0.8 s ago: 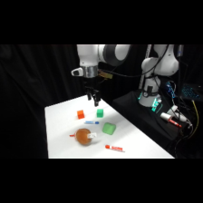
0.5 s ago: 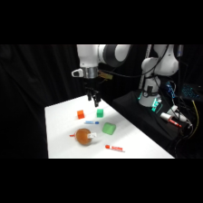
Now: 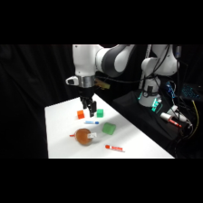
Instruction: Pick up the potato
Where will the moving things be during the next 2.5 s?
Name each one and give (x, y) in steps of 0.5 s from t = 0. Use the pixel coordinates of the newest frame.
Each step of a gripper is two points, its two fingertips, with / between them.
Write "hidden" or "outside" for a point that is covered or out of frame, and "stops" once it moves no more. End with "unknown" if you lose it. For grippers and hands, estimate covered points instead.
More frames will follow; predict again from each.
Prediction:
brown plush potato with tag: (83, 137) (83, 137) (83, 137) (84, 132) (84, 127) (84, 122)
black robot gripper: (92, 116)/(85, 108) (86, 127)/(81, 119) (81, 137)/(77, 129) (83, 133)/(79, 126) (84, 129)/(80, 122) (86, 125)/(82, 118)

